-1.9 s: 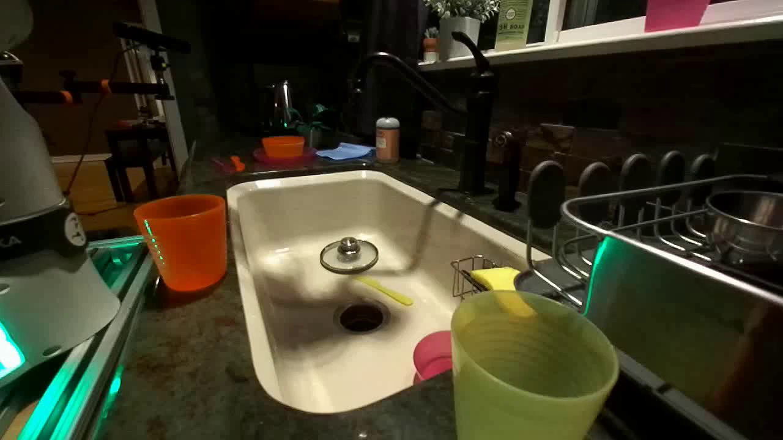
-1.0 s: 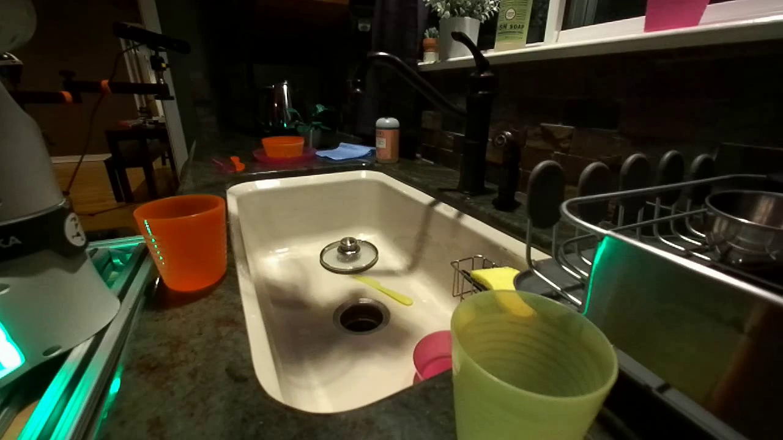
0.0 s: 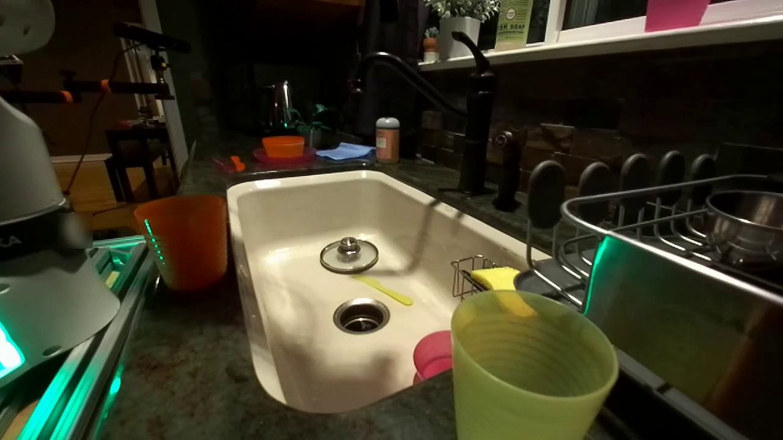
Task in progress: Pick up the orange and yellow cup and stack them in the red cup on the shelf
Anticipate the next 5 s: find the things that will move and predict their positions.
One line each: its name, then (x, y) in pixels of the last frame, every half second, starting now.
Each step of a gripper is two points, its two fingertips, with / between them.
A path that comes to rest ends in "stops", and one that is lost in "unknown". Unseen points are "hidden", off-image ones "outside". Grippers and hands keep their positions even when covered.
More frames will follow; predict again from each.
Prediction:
black robot gripper: outside outside outside outside outside (410, 51)/(388, 53) (410, 109)/(387, 98) (442, 197)/(406, 158) (481, 289)/(425, 216) (503, 333)/(438, 244) (500, 330)/(445, 254)

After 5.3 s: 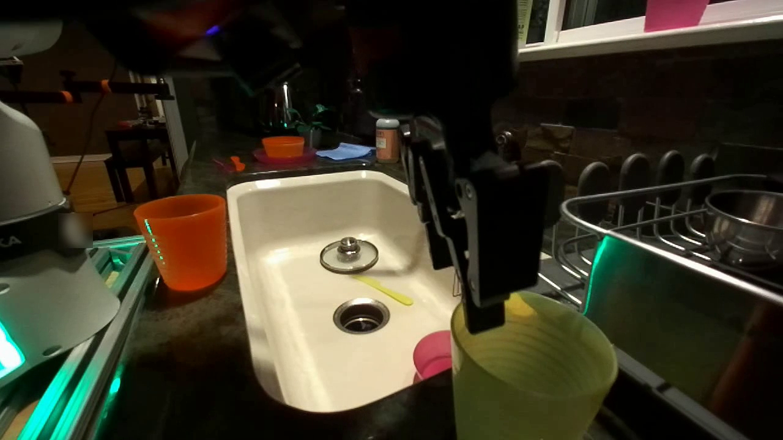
yellow plastic cup: (532, 373) (482, 349) (460, 298) (438, 196) (484, 86) (534, 30) (564, 15) hidden hidden hidden hidden
black robot gripper: (486, 328)/(444, 266) (460, 314)/(451, 296) (444, 267)/(440, 257) (433, 159)/(430, 154) outside outside outside outside outside outside outside

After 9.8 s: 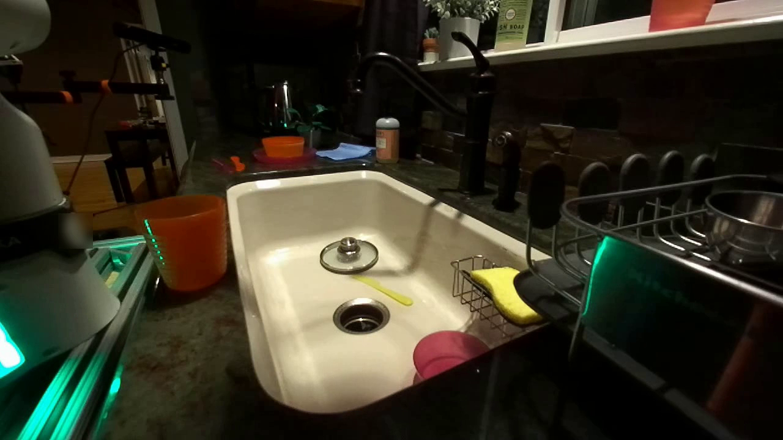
black robot gripper: outside outside outside outside outside outside (162, 33)/(186, 32) (153, 76)/(184, 69) (168, 82)/(191, 73) (184, 89)/(198, 78) (185, 103)/(192, 90)

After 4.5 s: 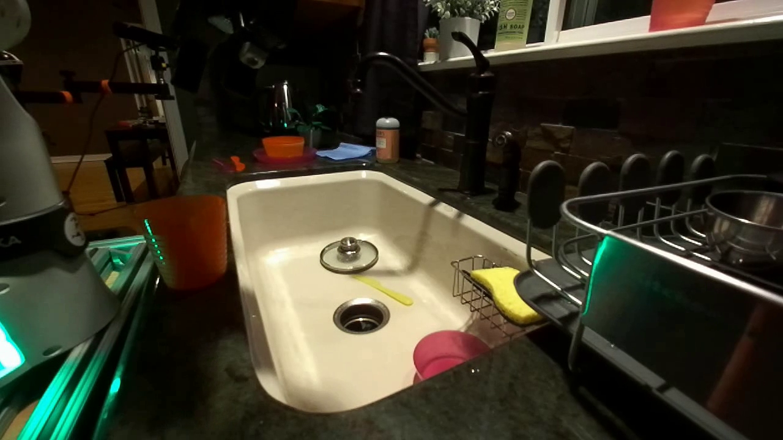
orange plastic cup: (185, 241) (185, 241) (185, 241) (185, 241) (185, 241) (185, 241) (185, 241) (187, 240) (197, 238) (208, 235) (227, 210)
black robot gripper: (185, 89)/(198, 78) (185, 105)/(191, 91) (186, 120)/(184, 104) (186, 139)/(174, 121) (187, 175)/(152, 150) (217, 194)/(185, 178) (235, 207)/(198, 192) (234, 216)/(202, 200) (236, 222)/(213, 210) (238, 228)/(223, 220) (248, 203)/(241, 197)

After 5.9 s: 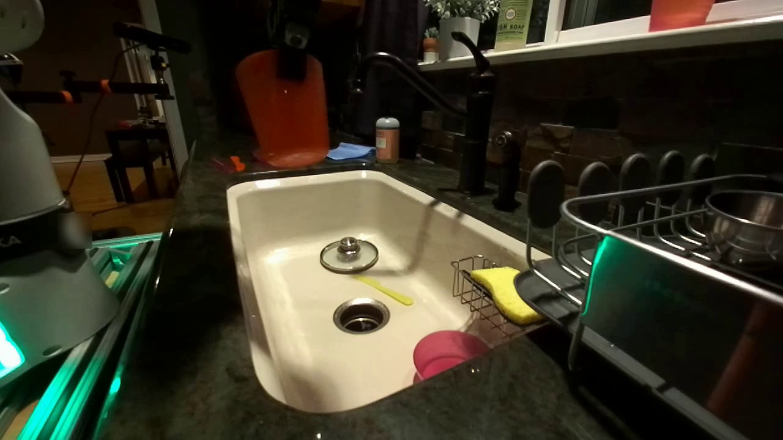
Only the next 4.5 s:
orange plastic cup: (285, 108) (332, 96) (374, 84) (465, 18) (538, 2) hidden hidden hidden hidden hidden
black robot gripper: (291, 79)/(289, 73) (338, 70)/(335, 64) (379, 59)/(376, 54) outside outside outside outside outside outside outside

